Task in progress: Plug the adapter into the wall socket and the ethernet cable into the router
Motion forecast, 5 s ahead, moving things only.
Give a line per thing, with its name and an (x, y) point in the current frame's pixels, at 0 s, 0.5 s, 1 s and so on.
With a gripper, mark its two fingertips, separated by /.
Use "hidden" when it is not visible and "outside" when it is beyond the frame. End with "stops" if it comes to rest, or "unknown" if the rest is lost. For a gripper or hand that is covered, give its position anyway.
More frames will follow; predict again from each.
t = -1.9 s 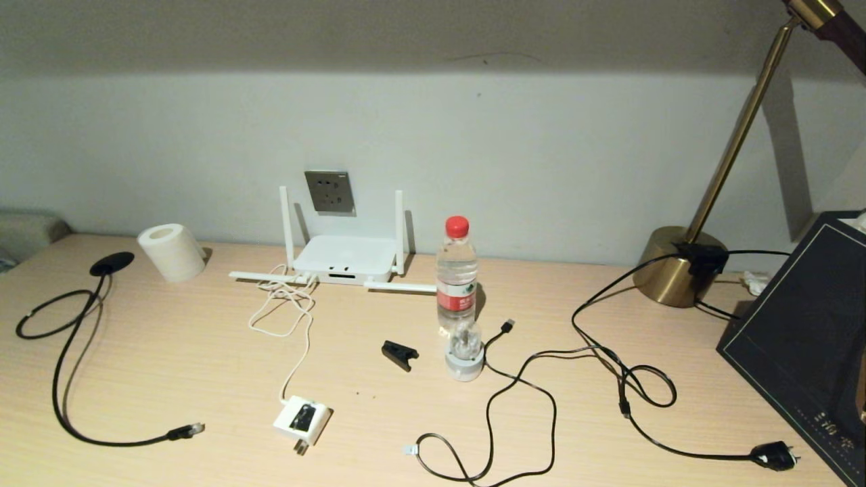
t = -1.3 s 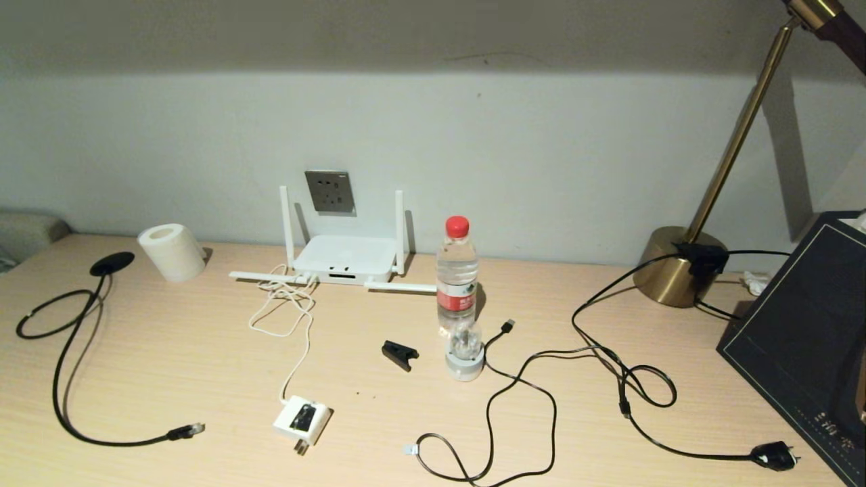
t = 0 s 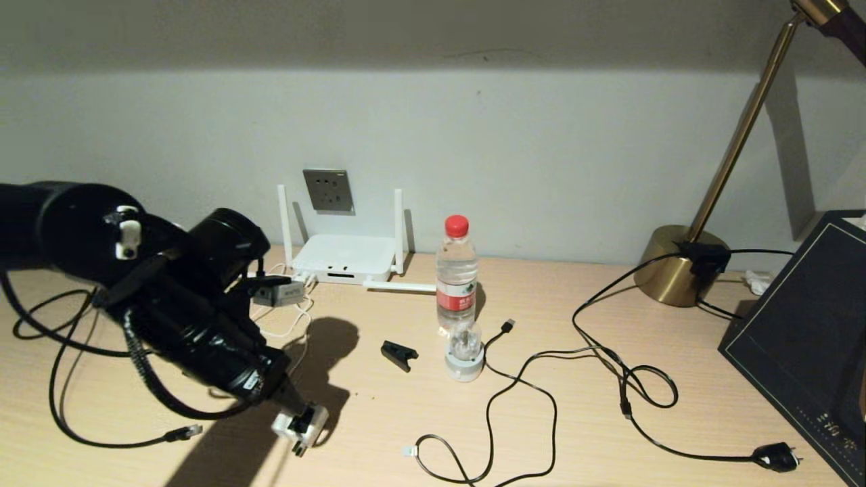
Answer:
white power adapter: (302, 422) (302, 422) (302, 422) (299, 422) (289, 425) (270, 435) stops
robot's left gripper: (262, 389)/(302, 404) (282, 380)/(330, 400) (287, 385)/(338, 406) (286, 388)/(338, 410) (297, 399)/(319, 410) (295, 383)/(297, 384) (259, 389)/(266, 392) (234, 404)/(278, 421) (236, 415)/(292, 437) (234, 421)/(294, 444) (238, 418)/(299, 441)

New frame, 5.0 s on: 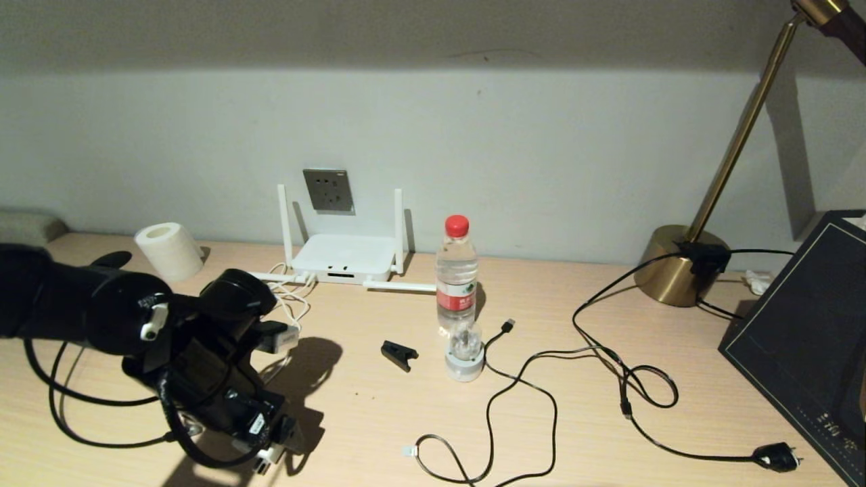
white power adapter: (268, 438) (268, 440) (265, 438) (273, 386) (267, 331) (283, 325) (297, 311) (309, 299) (320, 294) (331, 290) (336, 287)
robot's left gripper: (238, 418)/(299, 441) (250, 424)/(287, 439) (249, 422)/(282, 434) (255, 372)/(288, 377) (246, 327)/(280, 324) (271, 321)/(302, 320) (292, 311)/(322, 311) (306, 286)/(335, 287) (339, 268)/(364, 271) (341, 268)/(364, 271) (332, 278)/(357, 278)

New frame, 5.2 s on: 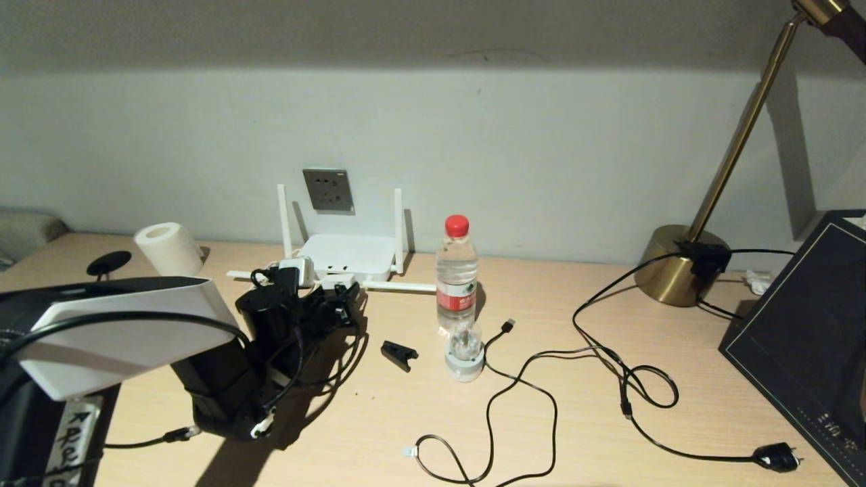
white power adapter: (336, 288) (325, 291) (314, 294) (310, 296) (309, 293) (310, 285) (315, 269) (319, 270) stops
robot's left gripper: (330, 285)/(356, 285) (319, 282)/(347, 281) (304, 292)/(335, 292) (299, 297)/(330, 297) (297, 298)/(328, 298) (299, 281)/(330, 281) (305, 264)/(335, 262) (310, 268)/(339, 267) (312, 272)/(341, 271) (307, 275)/(343, 273) (298, 275)/(348, 272)

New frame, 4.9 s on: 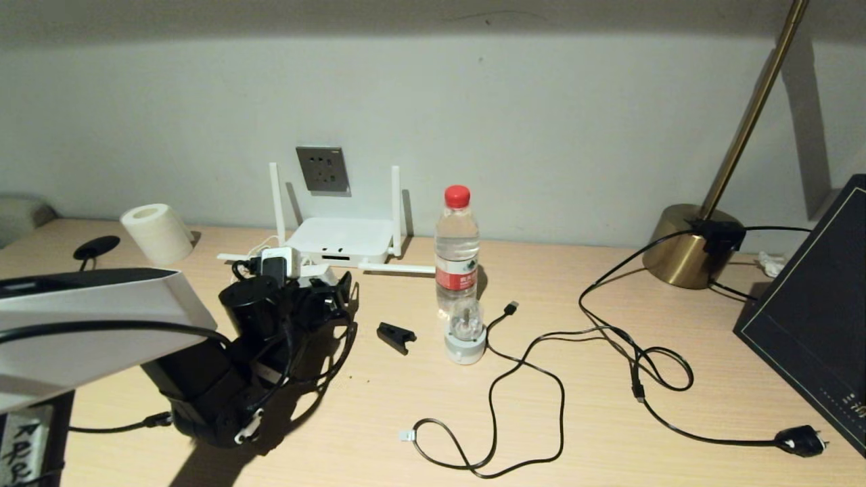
white power adapter: (317, 276) (312, 275) (311, 275) (311, 275) (308, 275) (306, 275) (305, 275) (305, 275) (314, 277) (335, 278) (345, 280)
robot's left gripper: (300, 276)/(347, 274) (295, 273)/(349, 270) (296, 277)/(351, 274) (294, 275)/(351, 271) (292, 273)/(349, 267) (290, 271)/(347, 267) (291, 273)/(349, 268) (291, 274)/(345, 263) (302, 277)/(354, 266) (321, 276)/(375, 267) (329, 281)/(382, 273)

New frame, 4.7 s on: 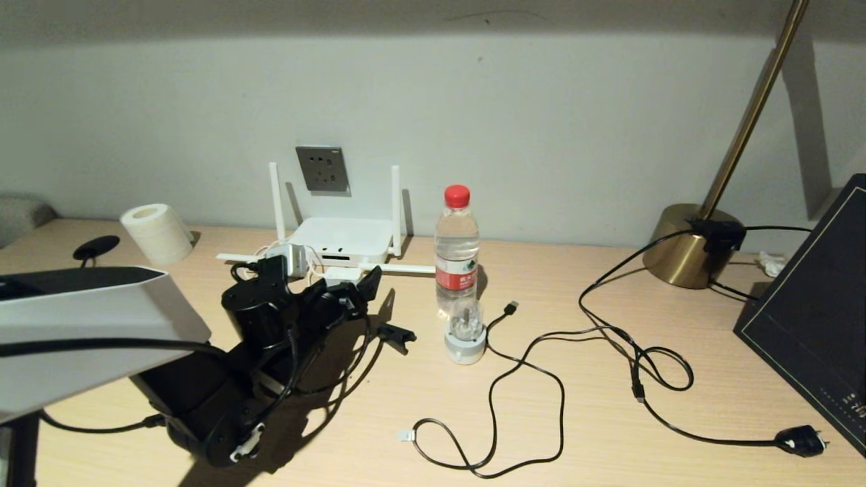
white power adapter: (342, 279) (347, 280) (349, 280) (349, 280) (348, 286) (352, 289) (353, 289) (353, 289) (353, 289) (354, 291) (361, 315)
robot's left gripper: (325, 277)/(378, 269) (333, 281)/(385, 273) (333, 280)/(384, 268) (333, 282)/(383, 268) (331, 293)/(381, 280) (330, 302)/(381, 290) (328, 309)/(381, 297) (327, 319)/(383, 310) (316, 299)/(376, 289) (298, 260)/(369, 261) (250, 222)/(320, 243)

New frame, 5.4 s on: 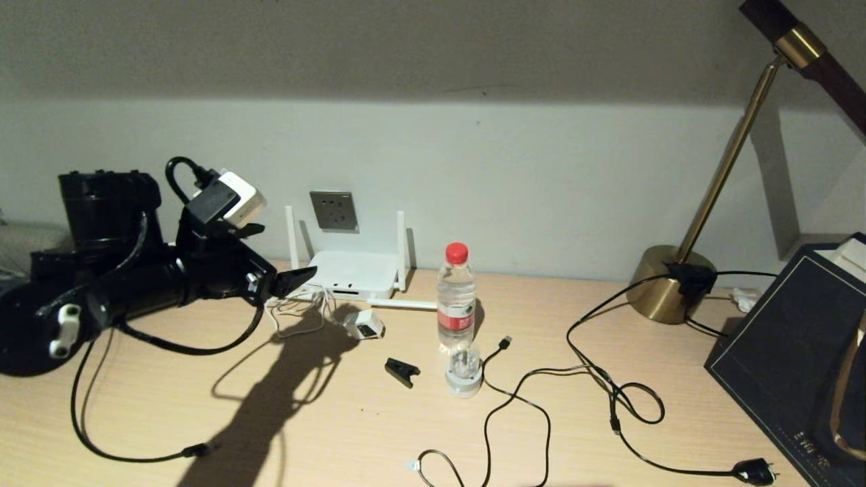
white power adapter: (364, 325) (364, 325) (364, 325) (364, 325) (364, 325) (364, 325) (364, 325) (364, 325) (364, 328) (361, 330) (361, 304)
robot's left gripper: (258, 229)/(310, 270) (327, 222)/(349, 278) (348, 274)/(347, 335) (352, 273)/(345, 330) (367, 284)/(358, 337) (371, 298)/(361, 349) (372, 301)/(361, 352) (373, 304)/(363, 356) (372, 320)/(367, 343) (371, 326)/(368, 338) (367, 300)/(367, 314)

